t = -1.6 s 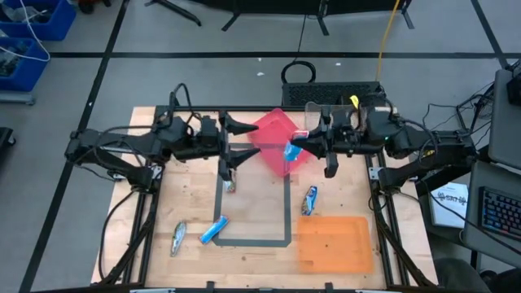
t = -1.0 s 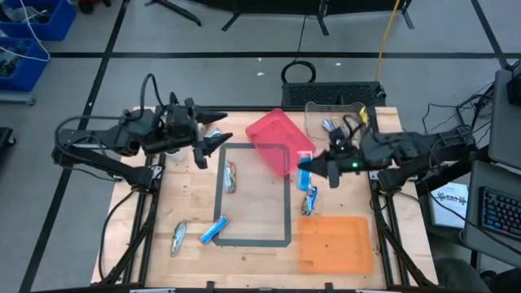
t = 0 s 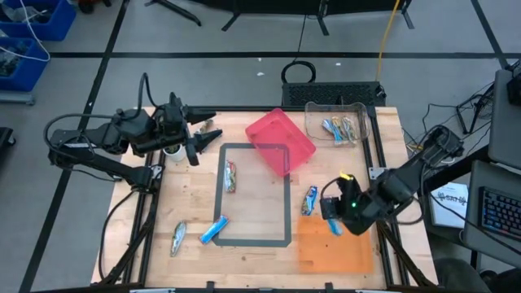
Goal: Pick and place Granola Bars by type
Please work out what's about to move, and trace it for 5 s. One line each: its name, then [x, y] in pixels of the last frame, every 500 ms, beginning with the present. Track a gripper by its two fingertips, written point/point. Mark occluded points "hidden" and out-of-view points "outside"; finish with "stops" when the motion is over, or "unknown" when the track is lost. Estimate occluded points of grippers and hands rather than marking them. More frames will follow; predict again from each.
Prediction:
blue granola bar: [332, 218] [328, 226] [324, 233] [321, 237] [317, 240] [312, 242] [308, 242] stops
robot's left gripper: [217, 114]/[223, 130] [217, 114]/[223, 130] [217, 114]/[223, 130] [217, 115]/[223, 129] [217, 115]/[223, 129] [217, 115]/[223, 129] [217, 115]/[223, 129] [217, 115]/[223, 130] [215, 118]/[221, 130] [221, 124]/[228, 129] [237, 139]/[247, 141]
robot's right gripper: [327, 210]/[327, 210] [335, 223]/[335, 223] [323, 223]/[323, 223] [313, 231]/[314, 231] [311, 233]/[311, 233] [306, 236]/[306, 236] [305, 235]/[305, 235] [303, 235]/[308, 236] [309, 218]/[315, 218] [317, 198]/[319, 194] [320, 182]/[318, 172]

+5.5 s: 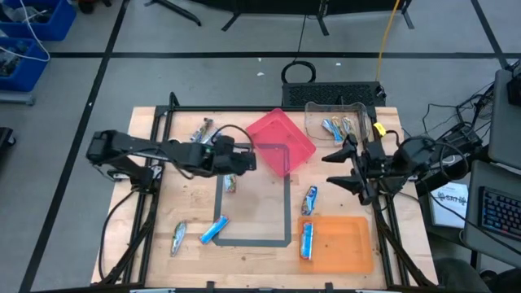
multicolored granola bar: [230, 177] [230, 177] hidden hidden hidden hidden hidden [231, 152] [241, 130] [258, 128] [263, 132]
robot's left gripper: [239, 156]/[251, 156] [224, 172]/[237, 172] [222, 177]/[235, 177] [223, 183]/[235, 183] [225, 184]/[236, 183] [233, 184]/[234, 184] [232, 181]/[233, 181] [233, 159]/[234, 159] [243, 143]/[243, 143] [257, 143]/[257, 144] [262, 150]/[262, 150]
robot's right gripper: [327, 179]/[321, 161] [331, 190]/[322, 172] [331, 190]/[322, 171] [331, 190]/[322, 172] [331, 190]/[322, 172] [331, 190]/[322, 172] [331, 189]/[322, 171] [326, 181]/[319, 164] [304, 163]/[302, 143] [281, 146]/[284, 127] [271, 143]/[276, 125]

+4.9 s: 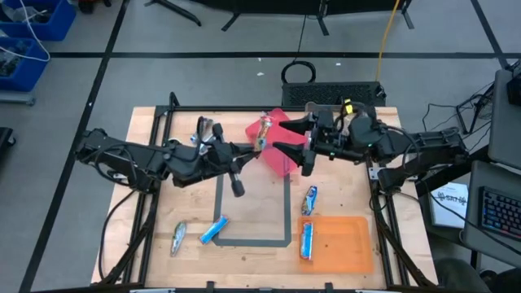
multicolored granola bar: [263, 133] [265, 131] [268, 133] [271, 137] [271, 141] [272, 146] [282, 146] [300, 144] [323, 145] [325, 166] [306, 208]
robot's left gripper: [261, 149]/[261, 149] [264, 151]/[264, 151] [266, 149]/[266, 149] [269, 153]/[269, 153] [269, 151]/[270, 153] [268, 146]/[271, 158] [257, 141]/[262, 161] [232, 132]/[238, 149] [212, 130]/[218, 145] [193, 122]/[199, 138] [190, 124]/[196, 139]
robot's right gripper: [274, 142]/[279, 124] [265, 149]/[270, 131] [263, 152]/[267, 134] [264, 146]/[267, 134] [264, 145]/[265, 140] [264, 148]/[264, 148] [275, 145]/[275, 145] [294, 141]/[294, 140] [319, 141]/[319, 140] [319, 159]/[319, 159] [302, 202]/[302, 202]

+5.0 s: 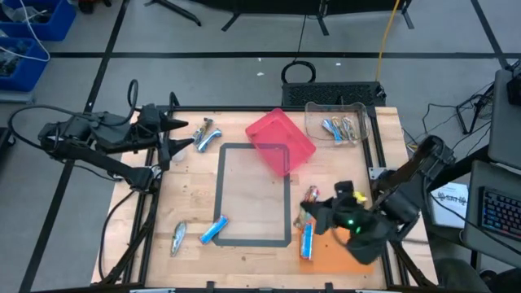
multicolored granola bar: [306, 208] [321, 230] hidden hidden hidden hidden [324, 248] stops
robot's left gripper: [190, 124]/[196, 139] [190, 124]/[196, 139] [190, 126]/[195, 141] [190, 126]/[196, 141] [191, 127]/[196, 141] [191, 128]/[196, 142] [191, 128]/[196, 142] [207, 150]/[210, 164] [201, 175]/[210, 185] [196, 197]/[207, 208] [194, 213]/[207, 227]
robot's right gripper: [302, 202]/[302, 202] [317, 222]/[317, 222] [323, 237]/[323, 237] [326, 238]/[326, 238] [322, 242]/[322, 242] [322, 245]/[328, 244] [318, 236]/[326, 234] [308, 208]/[310, 202] [310, 197]/[309, 186] [316, 193]/[311, 181] [316, 195]/[311, 182]

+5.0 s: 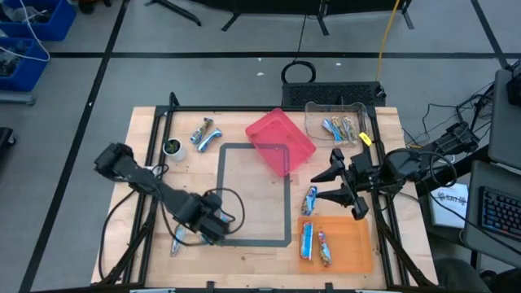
blue granola bar: [213, 230] hidden hidden hidden hidden hidden [224, 179] [235, 163] [243, 151] [248, 149] [255, 150]
robot's left gripper: [194, 213]/[207, 227] [200, 221]/[212, 236] [199, 231]/[211, 245] [201, 231]/[210, 242] [203, 236]/[204, 238] [204, 222]/[205, 223] [222, 194]/[223, 194] [247, 171]/[247, 172] [250, 155]/[251, 156] [254, 155]/[255, 156] [258, 156]/[258, 157]
robot's right gripper: [316, 195]/[311, 182] [319, 202]/[313, 189] [320, 201]/[313, 188] [322, 199]/[315, 187] [322, 199]/[315, 186] [318, 191]/[312, 179] [310, 179]/[306, 167] [300, 156]/[300, 142] [279, 157]/[282, 144] [263, 159]/[269, 140] [254, 154]/[259, 136]

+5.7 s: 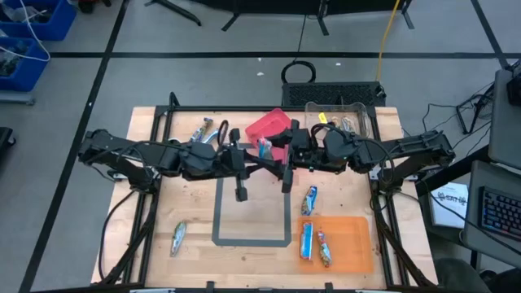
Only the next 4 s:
blue granola bar: [265, 151] [264, 152] [271, 154] [304, 157] [319, 181] [333, 212] [341, 236] [339, 238] [337, 240]
robot's left gripper: [271, 160]/[271, 161] [271, 159]/[271, 160] [267, 154]/[269, 165] [247, 143]/[250, 166] [228, 138]/[230, 160] [221, 135]/[225, 155] [218, 136]/[223, 155] stops
robot's right gripper: [254, 158]/[257, 140] [255, 153]/[256, 149] [262, 151]/[262, 150] [294, 149]/[294, 149] [311, 172]/[311, 172] [324, 203]/[324, 203] [334, 222]/[334, 222] [333, 233]/[333, 233] [332, 238]/[333, 238]

